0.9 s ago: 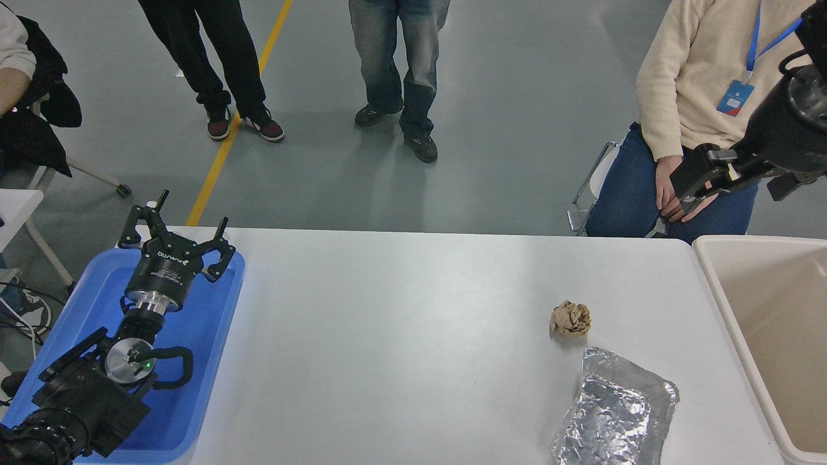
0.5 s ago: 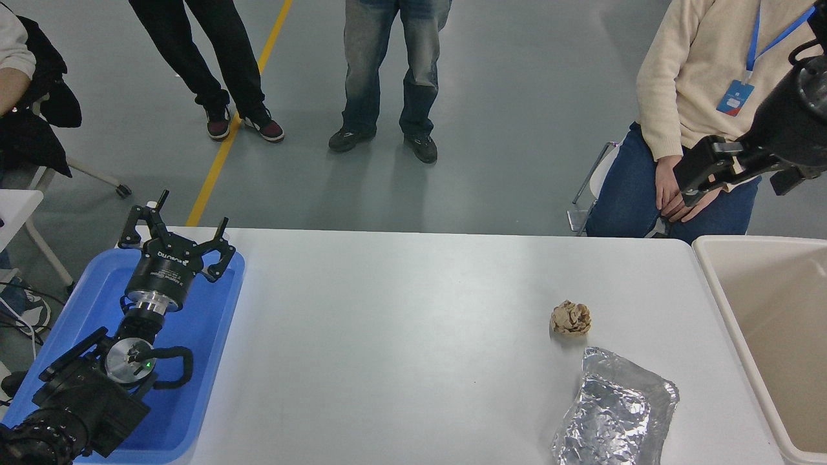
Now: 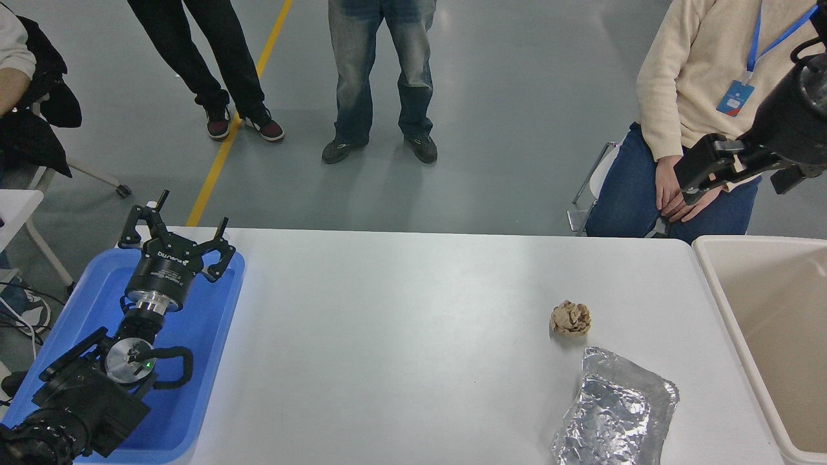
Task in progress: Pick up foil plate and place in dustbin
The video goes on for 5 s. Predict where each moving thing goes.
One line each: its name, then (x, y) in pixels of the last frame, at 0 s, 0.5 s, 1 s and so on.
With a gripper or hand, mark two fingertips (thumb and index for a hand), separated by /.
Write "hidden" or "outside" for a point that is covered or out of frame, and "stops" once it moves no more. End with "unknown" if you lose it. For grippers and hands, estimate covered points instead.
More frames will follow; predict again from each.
silver foil plate: (614, 415) (614, 415) (614, 415) (614, 415) (614, 415) (614, 415) (614, 415) (614, 415) (614, 422) (626, 399) (645, 349)
left hand: (677, 191)/(669, 211) (680, 190)/(669, 211) (681, 189)/(670, 210) (681, 177)/(672, 195) (676, 124)/(668, 140) (644, 118)/(635, 130) (623, 141)/(614, 154) (630, 150)/(617, 158) (656, 143)/(647, 155) (662, 178)/(638, 177) (666, 198)/(632, 191)
right hand: (684, 192)/(663, 213) (684, 191)/(663, 213) (684, 191)/(663, 213) (690, 177)/(674, 194) (734, 144)/(726, 160) (761, 155)/(758, 169) (756, 193)/(751, 209) (764, 202)/(756, 216) (783, 223)/(774, 236) (739, 226)/(749, 240) (718, 224)/(736, 241)
robot's right gripper: (694, 194)/(779, 184) (704, 196)/(790, 189) (702, 222)/(785, 217) (690, 309)/(751, 312) (677, 389)/(724, 403) (657, 421)/(706, 442) (635, 419)/(675, 442) (659, 440)/(659, 440) (654, 451)/(654, 451) (666, 426)/(666, 426) (693, 334)/(693, 334)

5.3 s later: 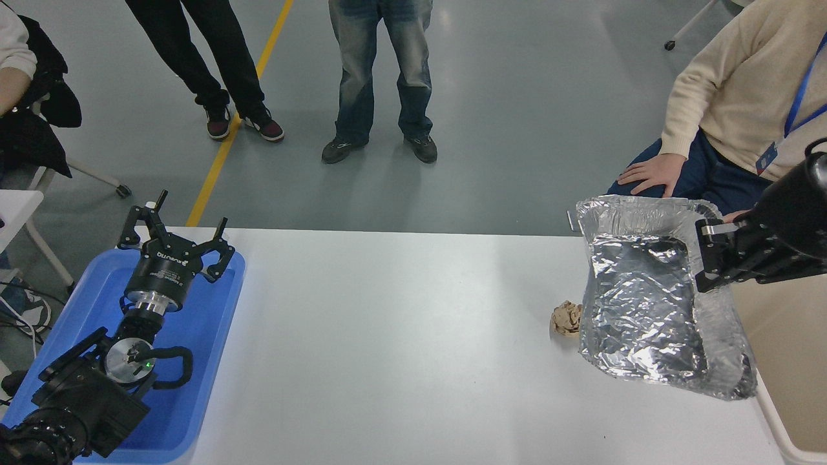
silver foil plate: (662, 297) (682, 259) (752, 262) (804, 224) (817, 147) (822, 312) (823, 329) (822, 326) (819, 339) (815, 349) hidden
left hand: (667, 198)/(632, 192) outside (656, 198)/(625, 196) (654, 200)/(623, 199) (649, 204)/(620, 203) stops
right hand: (725, 218)/(739, 238) outside (707, 231)/(726, 244) stops
robot's right gripper: (708, 276)/(708, 276) (726, 237)/(726, 237) outside outside outside outside outside outside outside outside outside

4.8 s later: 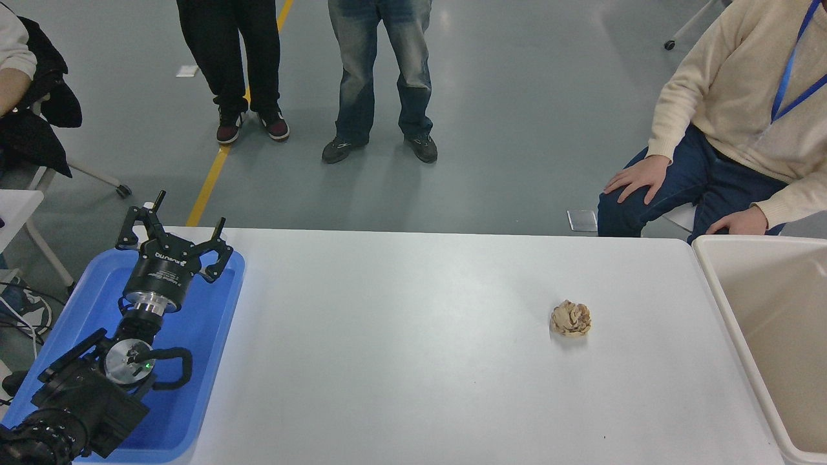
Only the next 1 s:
robot's right gripper: outside outside (782, 347)/outside

